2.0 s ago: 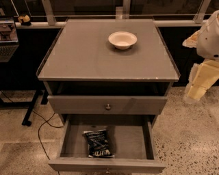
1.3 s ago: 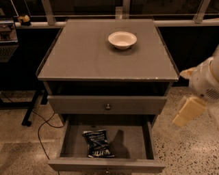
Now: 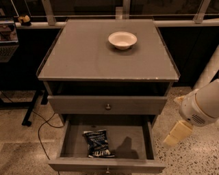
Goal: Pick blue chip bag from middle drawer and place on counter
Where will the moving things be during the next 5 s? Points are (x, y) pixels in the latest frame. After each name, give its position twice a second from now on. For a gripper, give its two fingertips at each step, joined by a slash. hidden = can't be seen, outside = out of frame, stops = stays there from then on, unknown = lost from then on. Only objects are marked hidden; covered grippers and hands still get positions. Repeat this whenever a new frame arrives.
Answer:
robot gripper: (166, 146)/(175, 100) (152, 154)/(167, 116) (139, 162)/(160, 133) (133, 163)/(155, 137) (133, 163)/(156, 139) (124, 162)/(146, 141) (120, 159)/(142, 141) (118, 158)/(140, 142) (114, 155)/(135, 142) (105, 151)/(125, 138) (102, 150)/(122, 137)

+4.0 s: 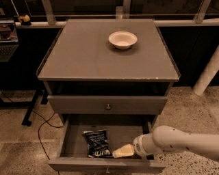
robot gripper: (114, 155)/(135, 142) (105, 151)/(125, 138) (102, 150)/(122, 137) (101, 150)/(121, 138) (98, 149)/(118, 139) (94, 151)/(113, 140) (93, 152)/(112, 142) (92, 153)/(111, 143) (88, 152)/(107, 142) (86, 151)/(104, 141) (86, 151)/(103, 142)

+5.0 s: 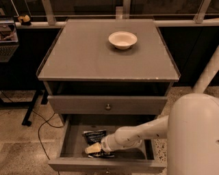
blue chip bag: (98, 144) (96, 144) (94, 145) (93, 145) (92, 144) (92, 140) (92, 138) (91, 137) (91, 137) (90, 127) (87, 119)
robot gripper: (86, 151)/(103, 142) (89, 150)/(101, 143) (93, 149)/(100, 144) (95, 148)/(98, 145) (93, 145)/(97, 143) (92, 142)/(96, 139) (92, 139)/(95, 136) (91, 138)/(95, 135) (91, 137)/(95, 134) (90, 129)/(94, 125) (88, 121)/(92, 117)

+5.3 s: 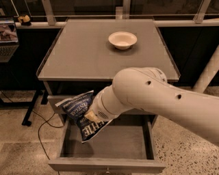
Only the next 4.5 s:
blue chip bag: (85, 115) (85, 99) (87, 81) (84, 64) (83, 60) (84, 52) (84, 45) (84, 44) (83, 45) (85, 54)
robot gripper: (86, 117)/(90, 113) (86, 102)/(91, 98) (85, 84)/(89, 80) (83, 67)/(87, 63) (82, 64)/(86, 59) (84, 56)/(88, 51) (85, 48)/(89, 44) (85, 47)/(89, 42) (85, 48)/(89, 43) (81, 59)/(92, 36)

